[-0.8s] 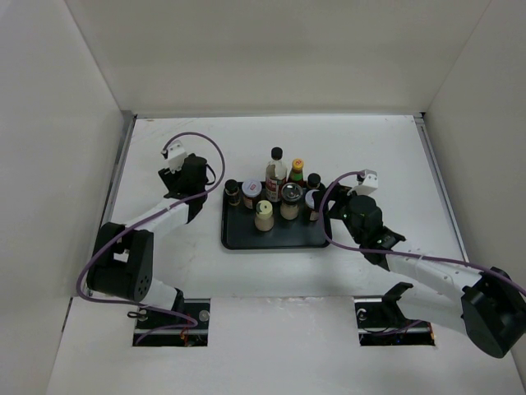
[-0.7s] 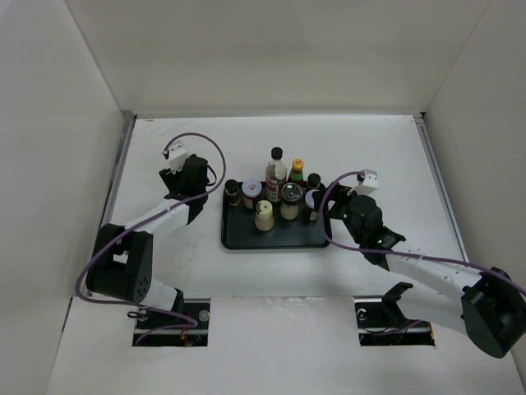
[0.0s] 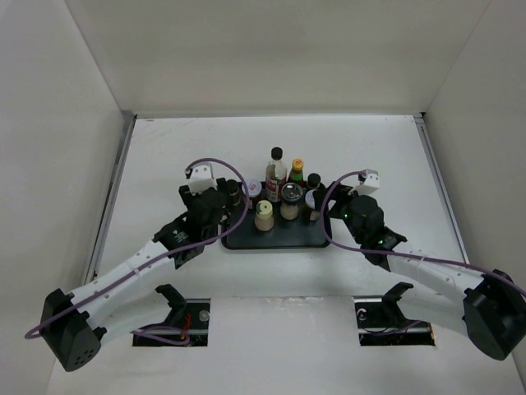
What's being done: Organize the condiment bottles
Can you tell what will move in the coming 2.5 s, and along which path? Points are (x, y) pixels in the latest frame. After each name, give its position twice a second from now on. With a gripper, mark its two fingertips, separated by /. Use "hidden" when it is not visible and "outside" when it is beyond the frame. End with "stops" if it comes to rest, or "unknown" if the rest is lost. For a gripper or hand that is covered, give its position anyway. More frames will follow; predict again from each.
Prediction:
glass jar with dark lid: (210, 211) (239, 213) stops
robot's left gripper: (202, 195)/(223, 192) (226, 203)/(245, 202) (229, 202)/(250, 201) (216, 193)/(248, 191) (171, 197)/(197, 180) (173, 216)/(195, 196)
robot's right gripper: (314, 191)/(335, 195) (314, 192)/(334, 195) (313, 193)/(334, 197) (314, 191)/(336, 195) (330, 185)/(353, 193) (353, 190)/(356, 192)

